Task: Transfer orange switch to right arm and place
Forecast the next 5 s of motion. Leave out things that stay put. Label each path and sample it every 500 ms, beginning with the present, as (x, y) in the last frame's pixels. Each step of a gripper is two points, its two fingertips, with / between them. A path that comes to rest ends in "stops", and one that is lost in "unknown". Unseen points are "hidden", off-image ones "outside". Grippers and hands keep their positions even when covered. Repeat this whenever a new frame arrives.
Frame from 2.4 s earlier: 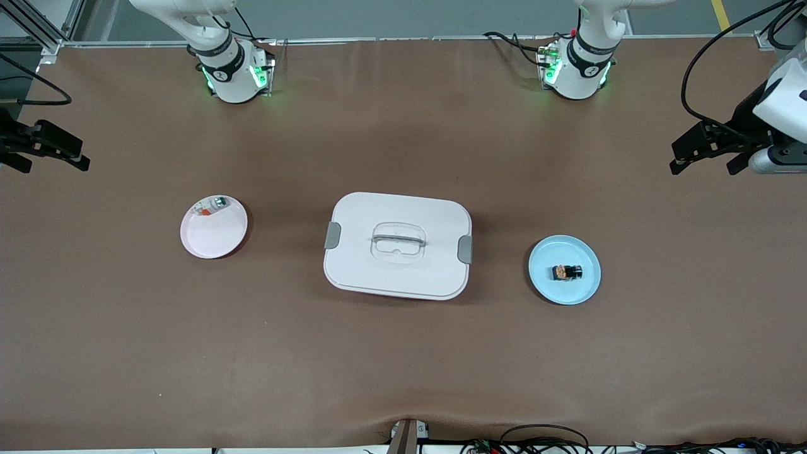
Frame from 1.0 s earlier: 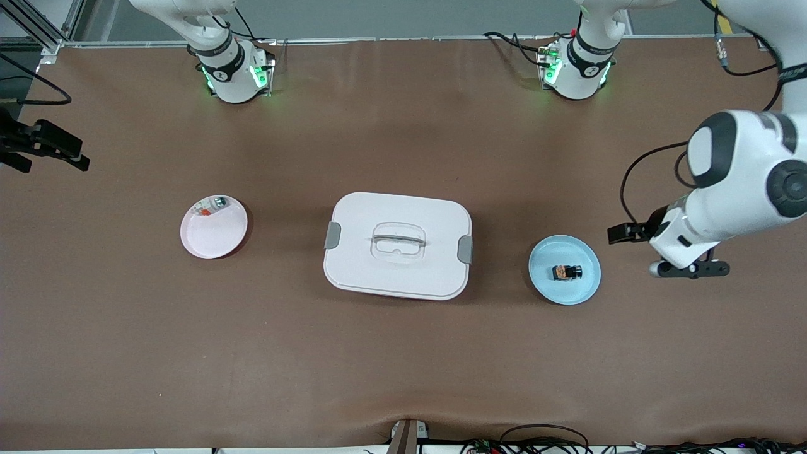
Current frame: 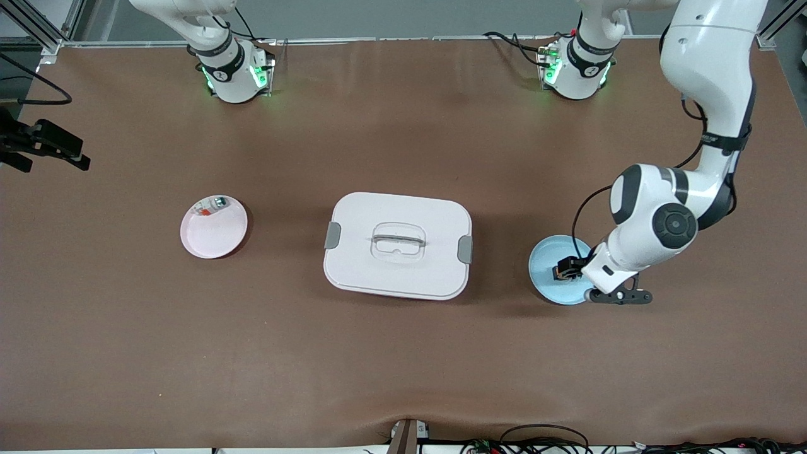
orange and black switch: (567, 272) (567, 272) (567, 272) (567, 272) (567, 272) (564, 272) (578, 259) (564, 220) (492, 187) (429, 171) (389, 167)
robot's left gripper: (565, 273)/(601, 274) (552, 276)/(585, 277) (551, 275)/(584, 275) (551, 273)/(584, 273) (551, 271)/(582, 270) (554, 274)/(578, 271) (570, 264)/(596, 258) (564, 219)/(592, 208) (479, 182)/(504, 163) (406, 185)/(418, 156) (380, 193)/(381, 161)
robot's right gripper: (32, 167)/(86, 165) (32, 167)/(86, 165) (32, 167)/(86, 165) (32, 167)/(86, 165) (32, 167)/(86, 165) (32, 167)/(86, 165) (32, 167)/(86, 165) (34, 169)/(87, 168) (46, 168)/(97, 166) (101, 163)/(137, 165) (161, 162)/(187, 162)

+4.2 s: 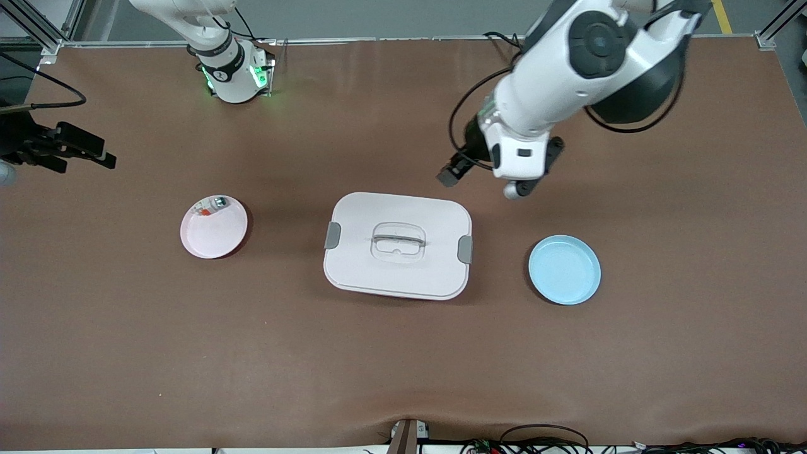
orange and black switch: (450, 174) (411, 169) (371, 164) (347, 161) stops
robot's left gripper: (441, 179)/(461, 156) (396, 191)/(402, 160) (362, 185)/(363, 154) (342, 172)/(345, 142) (342, 173)/(345, 142) (344, 175)/(347, 145) (344, 175)/(346, 145) (344, 175)/(346, 145) (344, 176)/(346, 145) (345, 176)/(347, 146) (343, 178)/(346, 138)
robot's right gripper: (68, 167)/(114, 163) (127, 167)/(158, 169) (196, 157)/(220, 156) (272, 136)/(298, 131) (300, 144)/(331, 132) (311, 153)/(343, 141) (336, 160)/(368, 149) (345, 161)/(366, 153) (351, 161)/(365, 156) stops

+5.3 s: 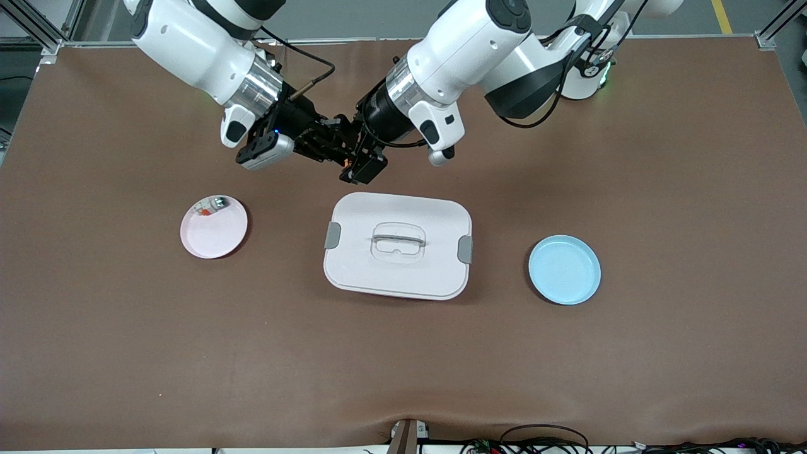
orange and black switch: (348, 161) (313, 176) (260, 192) (194, 207) (184, 218) (186, 227) (196, 232) (203, 234) (208, 234) (213, 235) (215, 235)
robot's left gripper: (344, 178)/(346, 137) (352, 187)/(353, 146) (385, 211)/(392, 174) (450, 223)/(470, 195) (501, 236)/(533, 222) (569, 246)/(607, 243) (643, 243)/(685, 243) (676, 218)/(723, 217) (681, 218)/(729, 216) (674, 217)/(722, 216) (674, 215)/(721, 215)
robot's right gripper: (354, 166)/(366, 161) (329, 171)/(343, 162) (248, 194)/(260, 180) (175, 210)/(184, 195) (173, 224)/(181, 210) (173, 236)/(179, 223) (186, 238)/(193, 226) (195, 240)/(201, 229) (203, 241)/(209, 230) (205, 241)/(211, 230) (212, 240)/(217, 229)

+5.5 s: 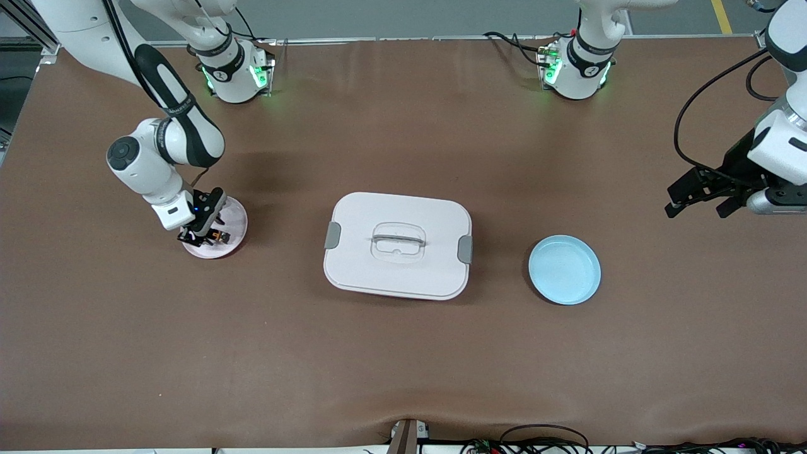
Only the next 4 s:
robot's left gripper: (670, 214)/(718, 214) (683, 195)/(734, 196) (675, 174)/(724, 175) (684, 166)/(736, 165) stops
robot's right gripper: (209, 244)/(219, 225) (209, 245)/(224, 218) (204, 242)/(219, 212) (170, 236)/(190, 203) (127, 214)/(160, 186) (97, 200)/(141, 186) (51, 188)/(102, 188) (1, 179)/(57, 182) (6, 166)/(62, 169)

